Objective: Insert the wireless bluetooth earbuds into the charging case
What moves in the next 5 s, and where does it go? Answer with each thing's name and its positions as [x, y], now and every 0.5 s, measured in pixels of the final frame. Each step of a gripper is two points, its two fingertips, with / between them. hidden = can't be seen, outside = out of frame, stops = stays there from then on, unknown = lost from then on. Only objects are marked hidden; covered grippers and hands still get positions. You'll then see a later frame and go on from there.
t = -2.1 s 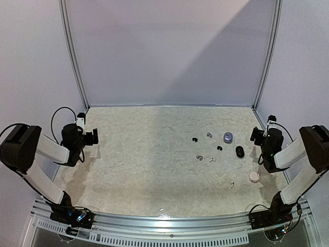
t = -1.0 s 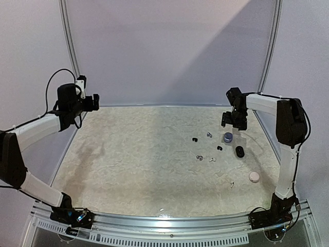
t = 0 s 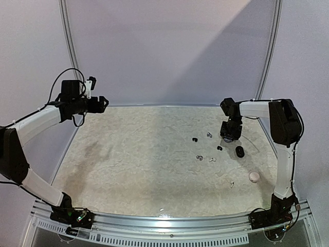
purple charging case: [228, 137] [182, 105] [147, 110] [135, 114] [135, 114] [132, 111] [133, 110] [135, 115] [131, 118] [130, 120] [130, 120]
robot's left gripper: [94, 102]/[108, 102] [110, 87]/[120, 88] [130, 105]/[134, 109] [131, 110]/[132, 112] [131, 110]/[133, 115] [127, 111]/[129, 116] [128, 111]/[129, 113] [126, 112]/[126, 116] [124, 115]/[123, 121] [123, 118]/[122, 125] [126, 124]/[125, 133]
robot's right gripper: [224, 137]/[232, 139] [183, 104]/[191, 97] [138, 123]/[142, 108] [130, 126]/[133, 110] [131, 125]/[134, 110] [130, 118]/[135, 103] [130, 117]/[135, 103] [131, 128]/[141, 99] [133, 115]/[144, 92] [131, 130]/[134, 123] [132, 128]/[134, 120]

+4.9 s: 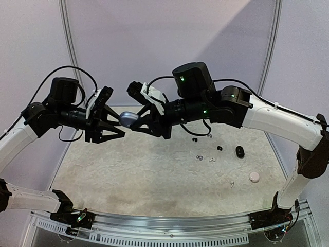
purple charging case: [130, 120] [131, 118] [132, 116] [131, 115] [131, 115] [130, 116] [130, 120] [131, 127] [134, 126] [134, 121] [133, 119]
robot's left gripper: [126, 123]/[124, 134] [128, 121]/[126, 129] [129, 118]/[127, 125] [129, 118]/[127, 124] [129, 118]/[127, 124] [129, 118]/[127, 124] [127, 121]/[125, 130] [126, 126]/[125, 135] [132, 132]/[131, 138] [129, 125]/[129, 129] [128, 124]/[128, 129]
robot's right gripper: [132, 128]/[134, 121] [133, 127]/[135, 119] [134, 125]/[136, 117] [134, 124]/[136, 117] [133, 124]/[135, 116] [132, 126]/[137, 111] [132, 129]/[136, 114] [131, 125]/[137, 111] [131, 123]/[140, 103] [179, 90]/[195, 89] [207, 118]/[214, 118]

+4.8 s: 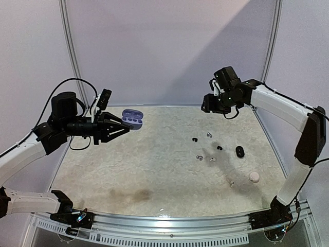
metallic purple earbud: [209, 135] [209, 135] [209, 135] [209, 136] [208, 137] [206, 138] [205, 138] [205, 140] stops
robot's right gripper: [202, 108]/[213, 110] [210, 131]/[215, 131] [211, 132]/[215, 132] [209, 135]/[212, 136] [208, 136]/[209, 136] [206, 137]/[209, 137] [206, 138]/[207, 138] [206, 139]/[207, 139] [205, 133]/[206, 133] [205, 137]/[208, 137] [204, 140]/[208, 140]

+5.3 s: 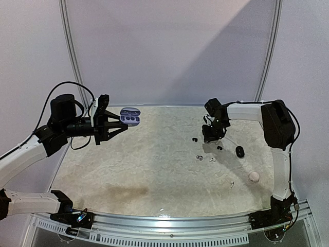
purple charging case: [130, 117] [130, 117] [129, 108] [129, 94] [124, 79] [119, 77] [120, 80] [121, 82] [121, 83] [123, 87] [124, 90]
metallic purple earbud: [207, 142] [207, 146] hidden hidden [130, 71] [128, 78] [125, 80] [122, 84] [120, 86] hidden hidden
robot's left gripper: [126, 121]/[127, 127] [126, 121]/[127, 127] [124, 113]/[126, 118] [125, 98]/[129, 103] [123, 86]/[127, 90] [118, 84]/[123, 88] [119, 88]/[124, 92] [119, 89]/[124, 93] [120, 91]/[125, 95] [121, 94]/[126, 98] [123, 97]/[127, 101]
robot's right gripper: [205, 141]/[208, 141] [206, 145]/[208, 145] [199, 127]/[201, 127] [152, 67]/[154, 67] [121, 69]/[123, 69] [116, 77]/[119, 77] [116, 79]/[118, 78] [112, 84]/[114, 83] [114, 85]/[117, 83] [113, 88]/[119, 86] [113, 92]/[121, 89]

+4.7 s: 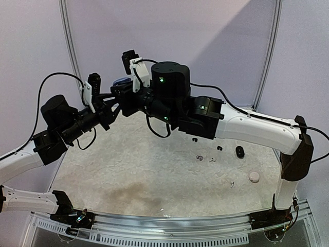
purple charging case: [123, 87] [124, 91] [125, 93] [125, 94] [126, 95] [126, 96] [126, 96] [127, 97] [133, 104] [140, 115] [140, 116]
metallic purple earbud: hidden hidden hidden hidden hidden hidden [122, 96] [123, 97] [128, 104] [134, 114] hidden
robot's left gripper: [122, 95]/[126, 98] [123, 98]/[127, 102] [124, 100]/[128, 103] [124, 101]/[128, 104] [124, 102]/[128, 105] [124, 103]/[128, 106] [124, 103]/[128, 106] [123, 102]/[127, 105] [131, 111]/[134, 116] [138, 120]/[138, 127] [138, 122]/[138, 129]
robot's right gripper: [113, 89]/[119, 87] [113, 93]/[121, 90] [115, 94]/[123, 91] [116, 96]/[124, 92] [116, 99]/[125, 94] [114, 101]/[125, 94] [115, 103]/[126, 96] [116, 106]/[127, 98] [135, 86]/[141, 82] [132, 108]/[135, 103] [132, 113]/[132, 112]

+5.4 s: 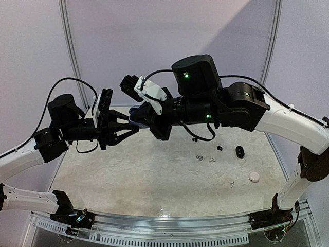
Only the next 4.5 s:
purple charging case: [140, 117] [139, 115] [135, 117] [133, 123] [130, 127] [130, 126] [130, 126] [130, 126] [130, 123] [130, 115]
metallic purple earbud: hidden hidden [130, 118] [128, 124] [125, 128] [125, 128] [124, 128] [124, 128] [125, 125] [125, 117]
metallic purple earbud: [199, 157] [199, 157] [199, 157] [199, 157] [199, 157] [199, 157] [199, 158] [199, 158] [192, 139] [173, 103]
robot's left gripper: [138, 122]/[138, 129] [136, 121]/[137, 126] [131, 122]/[133, 127] [129, 128]/[131, 133] [127, 132]/[129, 137] [127, 131]/[128, 137] [127, 131]/[128, 137] [127, 131]/[128, 137] [126, 129]/[128, 134] [128, 121]/[130, 126]
robot's right gripper: [131, 118]/[131, 118] [123, 116]/[124, 113] [199, 94]/[209, 95] [204, 138]/[215, 140] [201, 149]/[208, 151] [202, 152]/[207, 153] [201, 154]/[205, 155] [200, 157]/[203, 158] [202, 155]/[204, 155] [176, 98]/[178, 98]

